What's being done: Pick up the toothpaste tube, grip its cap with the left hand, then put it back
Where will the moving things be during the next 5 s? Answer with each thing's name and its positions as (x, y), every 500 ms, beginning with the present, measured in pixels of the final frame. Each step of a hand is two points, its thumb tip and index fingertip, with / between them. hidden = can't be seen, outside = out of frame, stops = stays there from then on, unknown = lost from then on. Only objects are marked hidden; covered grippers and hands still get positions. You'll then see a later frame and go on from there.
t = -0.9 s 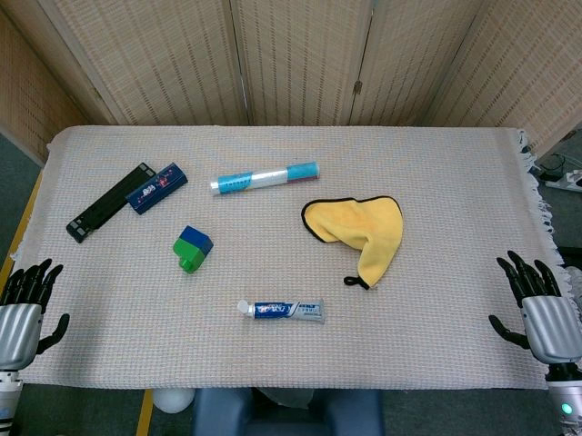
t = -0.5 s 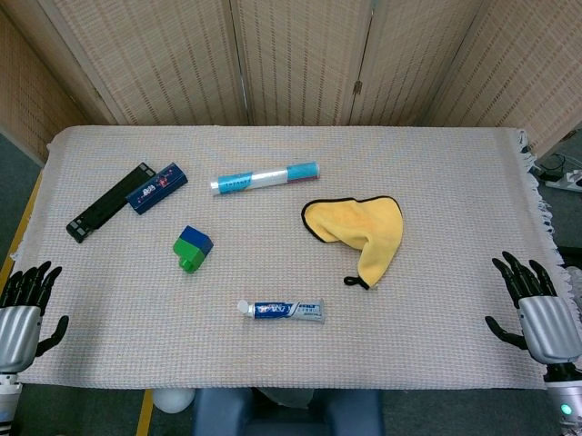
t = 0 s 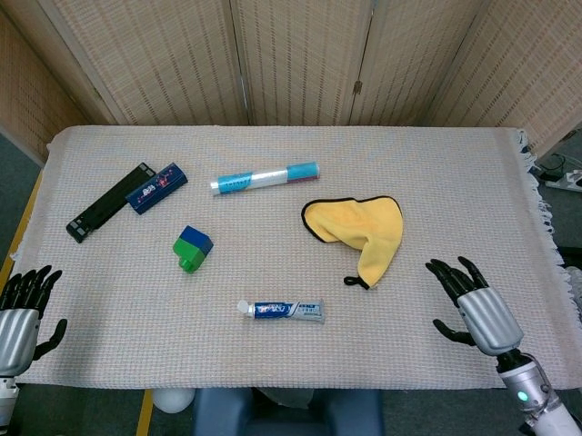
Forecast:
blue and silver toothpaste tube: (282, 311) (282, 311) (282, 311) (282, 311) (282, 311) (280, 312) (276, 312) (276, 298) (273, 290) stops
left robot hand: (64, 320)/(61, 271) (62, 322)/(59, 272) (61, 322)/(57, 273) (59, 323)/(55, 274) (58, 324)/(54, 275) (57, 326)/(53, 277) (72, 315)/(73, 269) (133, 298)/(148, 267) (181, 310)/(210, 284) (198, 318)/(228, 294) (202, 320)/(231, 296)
right robot hand: (435, 321)/(426, 264) (343, 332)/(314, 287) (308, 328)/(284, 293) (285, 324)/(265, 296) (281, 324)/(264, 298) (279, 320)/(266, 301) (277, 319)/(264, 303) (282, 304)/(266, 291) (279, 296)/(263, 284) stops

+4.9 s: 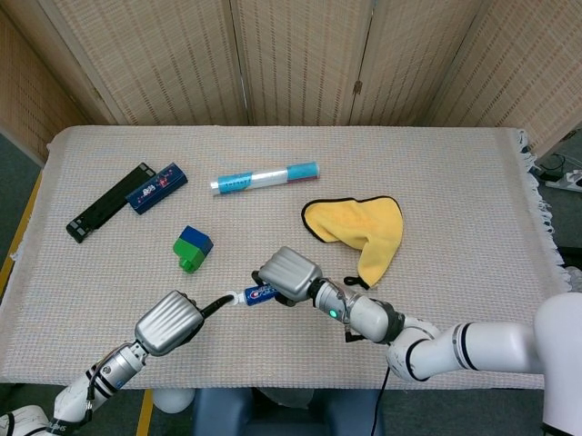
blue and silver toothpaste tube: (269, 291) (269, 288) (269, 289) (261, 300) (233, 312) (220, 316) (217, 317) (222, 316) (252, 314) (277, 310) (287, 308)
left robot hand: (203, 321)/(232, 296) (198, 319)/(226, 294) (188, 312)/(203, 273) (147, 291)/(165, 234) (163, 297)/(184, 233) (194, 304)/(213, 240) (203, 306)/(222, 240) (201, 304)/(219, 239) (180, 295)/(191, 233) (165, 291)/(169, 233) (129, 277)/(119, 227)
right robot hand: (276, 297)/(259, 284) (273, 296)/(257, 281) (271, 297)/(257, 281) (261, 308)/(250, 289) (233, 320)/(224, 299) (217, 323)/(208, 302) (212, 323)/(203, 302) (216, 322)/(208, 301) (248, 322)/(237, 302) (279, 316)/(257, 284) (342, 284)/(323, 247)

